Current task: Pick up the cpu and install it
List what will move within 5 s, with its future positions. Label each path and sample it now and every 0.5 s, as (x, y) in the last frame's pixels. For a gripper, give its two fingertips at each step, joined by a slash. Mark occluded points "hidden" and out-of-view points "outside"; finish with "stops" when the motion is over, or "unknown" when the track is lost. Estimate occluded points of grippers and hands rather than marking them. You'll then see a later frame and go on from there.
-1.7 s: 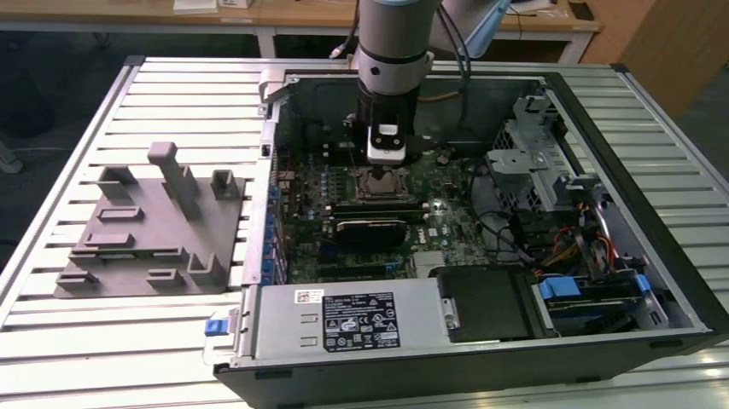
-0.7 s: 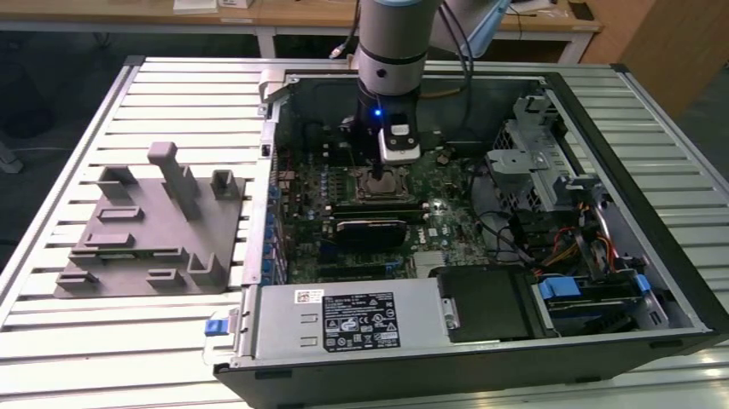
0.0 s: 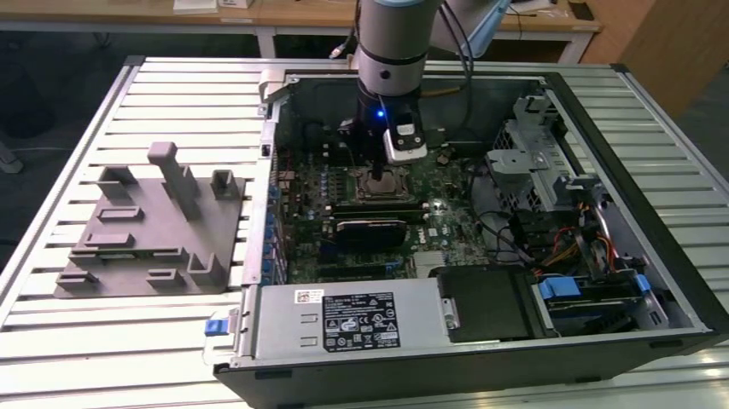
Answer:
gripper: (377, 179)/(377, 179) (377, 180)/(377, 180) (384, 180)/(384, 180) (384, 180)/(384, 180) (383, 180)/(383, 180) (382, 179)/(382, 179) (383, 173)/(383, 172) (384, 167)/(384, 167) (384, 163)/(384, 163) stops

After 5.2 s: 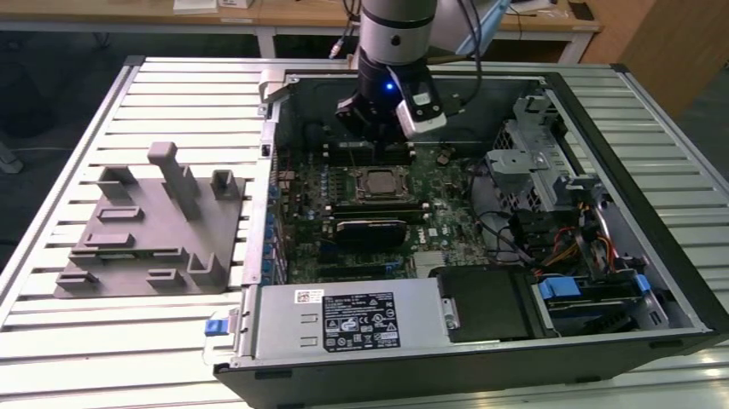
metal CPU socket lever: (349, 155) (349, 155) (349, 155) (349, 155) (349, 155) (349, 155) (349, 155) (349, 154) (351, 154) (358, 155) (367, 157)
gripper: (378, 162)/(377, 162) (368, 162)/(368, 162) (357, 162)/(357, 162) (350, 162)/(349, 162) (345, 158)/(345, 158) (340, 155)/(339, 155) (338, 148)/(337, 148) (337, 141)/(337, 141) (341, 141)/(340, 141) (353, 141)/(352, 141) (378, 142)/(377, 142)

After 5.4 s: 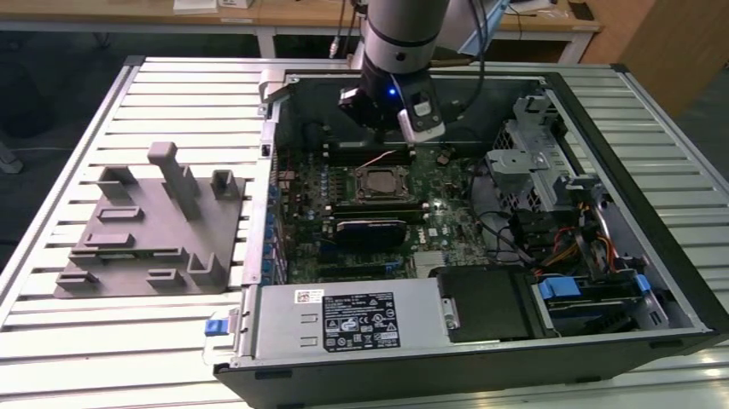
gripper: (378, 143)/(378, 143) (381, 147)/(380, 147) (383, 150)/(382, 150) (385, 153)/(384, 153) (386, 154)/(386, 154) stops

